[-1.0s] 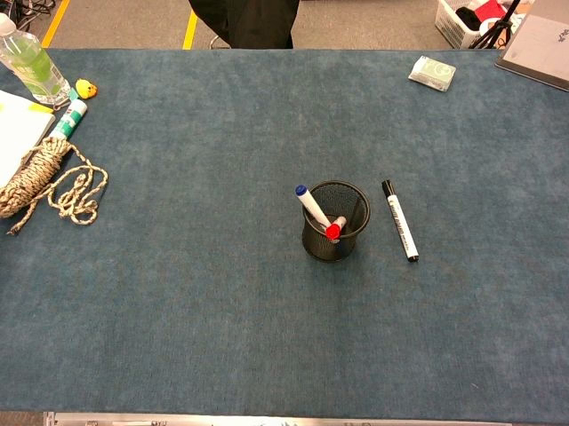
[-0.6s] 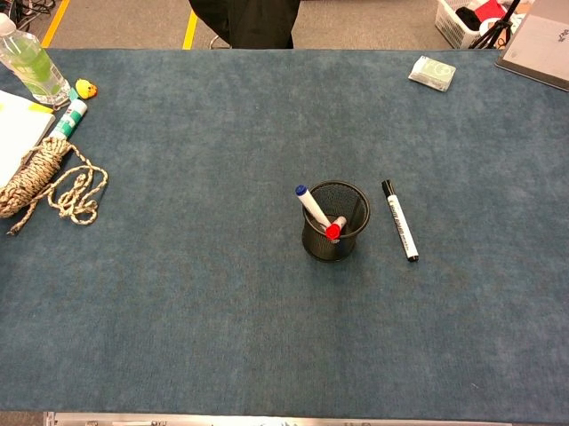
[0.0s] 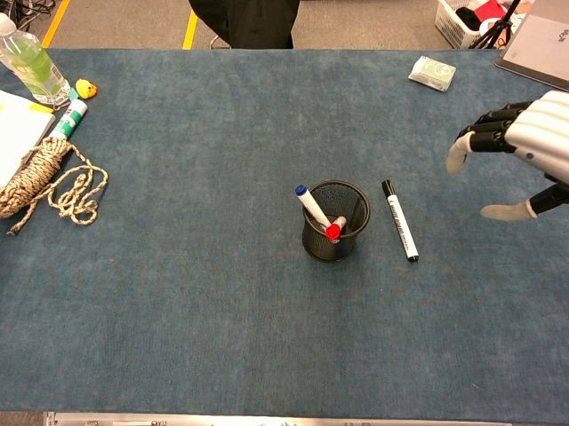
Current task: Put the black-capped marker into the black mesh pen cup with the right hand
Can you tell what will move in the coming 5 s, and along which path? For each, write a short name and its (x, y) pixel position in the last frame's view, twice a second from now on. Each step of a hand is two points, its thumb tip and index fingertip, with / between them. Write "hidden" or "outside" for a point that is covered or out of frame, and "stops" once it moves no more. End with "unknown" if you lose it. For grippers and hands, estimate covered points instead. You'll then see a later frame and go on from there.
black-capped white marker: (400, 221) (400, 221) (400, 221) (400, 221) (400, 221) (404, 222) (405, 221) (416, 209) (412, 179) (382, 175) (348, 193)
right five-fingered robot hand: (484, 212)/(453, 170) (429, 201)/(401, 175) (423, 236)/(392, 217) (421, 243)/(397, 228) (419, 247)/(397, 233) (420, 252)/(399, 238) (422, 250)/(405, 239) (417, 232)/(408, 222) (412, 201)/(407, 188) (386, 184)/(386, 167) (358, 194)/(351, 169)

